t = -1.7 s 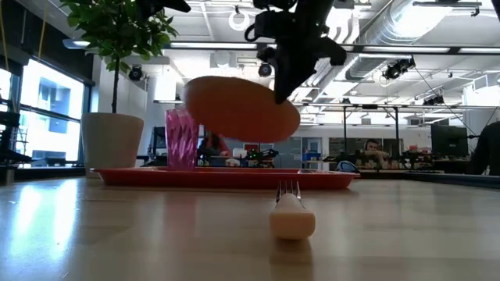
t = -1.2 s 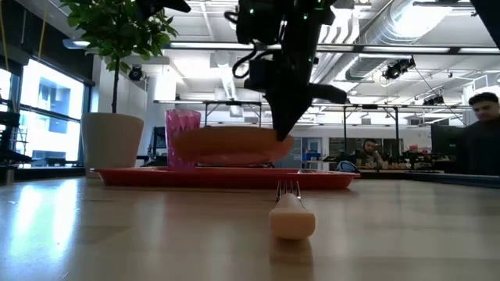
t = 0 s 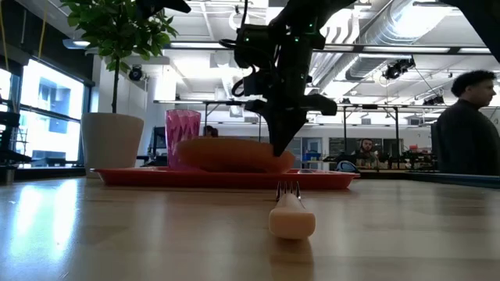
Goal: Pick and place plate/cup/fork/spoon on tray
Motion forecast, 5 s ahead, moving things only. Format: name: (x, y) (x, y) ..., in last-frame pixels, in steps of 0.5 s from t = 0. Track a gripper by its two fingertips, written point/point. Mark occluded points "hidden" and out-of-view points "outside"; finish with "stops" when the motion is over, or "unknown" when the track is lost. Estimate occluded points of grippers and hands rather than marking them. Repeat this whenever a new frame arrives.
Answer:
orange plate: (235, 155) (235, 158) (234, 158) (234, 161) (234, 164) (234, 168) (234, 169) stops
robot's left gripper: (191, 12)/(193, 2) (191, 12)/(193, 2) (191, 12)/(193, 2) (191, 12)/(193, 2) (191, 12)/(193, 2) (191, 14)/(193, 5) (192, 16)/(194, 9) (190, 29)/(193, 25) (188, 33)/(192, 30) stops
robot's right gripper: (277, 155)/(276, 155) (274, 154)/(274, 154) (273, 154)/(272, 154) (274, 154)/(270, 153) (285, 145)/(282, 144) (332, 133)/(332, 133) (343, 123)/(344, 122) (341, 137)/(344, 137) (333, 144)/(342, 145) (329, 169)/(340, 170) (329, 178)/(340, 179)

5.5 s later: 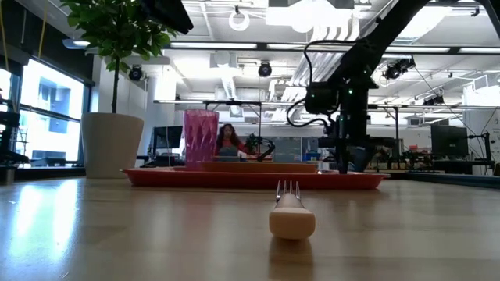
orange plate: (259, 170) (266, 170) (277, 170) (277, 170) (281, 170) stops
red tray: (255, 178) (265, 178) (279, 179) (278, 179) (284, 179) stops
pink cup: (201, 141) (207, 141) (217, 142) stops
metal spoon: (334, 173) (341, 173) (353, 173) (353, 173) (357, 173) stops
robot's right gripper: (345, 181)/(356, 180) (354, 181)/(366, 180) (362, 176)/(373, 174) (365, 177)/(377, 175) (370, 175)/(381, 172) (368, 172)/(379, 170) (352, 148)/(365, 149) (354, 157)/(368, 157) (357, 162)/(363, 162) (356, 173)/(358, 173) (353, 174)/(355, 175)

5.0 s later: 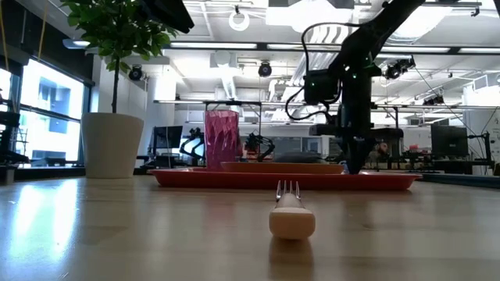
robot's left gripper: (189, 33)/(193, 29) (189, 33)/(193, 29) (189, 33)/(193, 29) (189, 33)/(193, 29) (189, 33)/(192, 29) (189, 33)/(192, 29) (189, 33)/(192, 30) (184, 37)/(187, 34) (163, 46)/(165, 42) (161, 44)/(163, 40) (159, 45)/(162, 40)
robot's right gripper: (353, 174)/(355, 175) (355, 180)/(355, 180) (354, 179)/(355, 179) (353, 179)/(354, 179) (355, 179)/(355, 179) (355, 179)/(356, 179) (339, 142)/(339, 142) (327, 116)/(328, 116) (311, 111)/(312, 111) (264, 20)/(264, 21) (298, 42)/(298, 42)

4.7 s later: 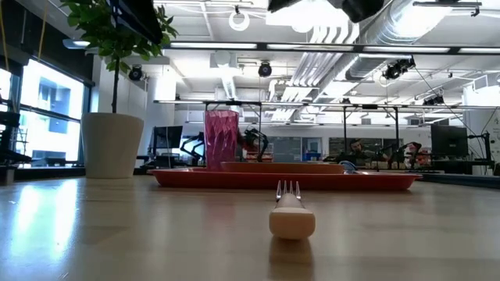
fork with peach handle: (291, 213) (291, 213) (291, 213) (291, 213) (292, 207) (293, 193) (294, 179) (305, 146) (321, 111) (307, 100) (323, 107)
robot's left gripper: (160, 44)/(163, 40) (158, 45)/(161, 41) (158, 45)/(161, 41) (158, 45)/(162, 41) (158, 45)/(161, 41) (159, 45)/(161, 41) (159, 45)/(160, 41) (160, 45)/(160, 41) (161, 50)/(162, 47) (161, 54)/(162, 52) (161, 55)/(162, 53)
robot's right gripper: (271, 11)/(271, 11) (313, 73)/(313, 73) (319, 116)/(319, 116) (276, 158)/(299, 166) (269, 204)/(298, 212) (297, 221)/(302, 222) (282, 179)/(284, 180) (280, 131)/(282, 131) (304, 107)/(305, 106) (298, 96)/(299, 96) (305, 103)/(306, 103)

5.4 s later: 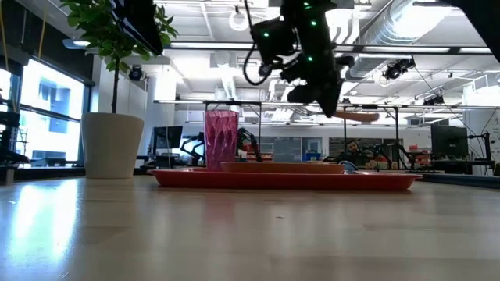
fork with peach handle: (340, 115) (360, 148) (357, 164) (353, 165) (358, 173) (365, 170) (363, 173) stops
robot's left gripper: (161, 55)/(162, 53) (161, 54)/(163, 53) (161, 54)/(163, 53) (161, 54)/(164, 53) (161, 54)/(164, 53) (161, 55)/(164, 53) (161, 55)/(164, 53) (162, 54)/(164, 53) (161, 54)/(164, 53) (161, 54)/(164, 53) (151, 58)/(154, 56)
robot's right gripper: (330, 115)/(330, 114) (349, 145)/(350, 145) (352, 164)/(353, 164) (347, 163)/(348, 164) (348, 174)/(349, 174) (348, 180)/(349, 180) (347, 180)/(351, 181) (345, 180)/(351, 181) (345, 179)/(352, 181) (343, 152)/(350, 154) (300, 82)/(304, 87)

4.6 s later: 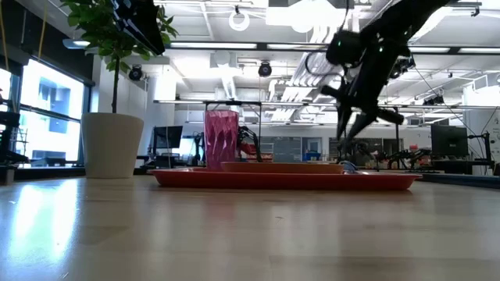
robot's left gripper: (161, 54)/(164, 53) (151, 56)/(153, 52) (133, 41)/(133, 34) (132, 37)/(129, 28) (118, 71)/(113, 62) stops
robot's right gripper: (339, 143)/(346, 146) (291, 65)/(294, 71) (275, 7)/(277, 16) outside outside outside (388, 0)/(384, 9) (392, 56)/(387, 63) (396, 90)/(391, 95) (399, 99)/(394, 104) (399, 99)/(394, 104)

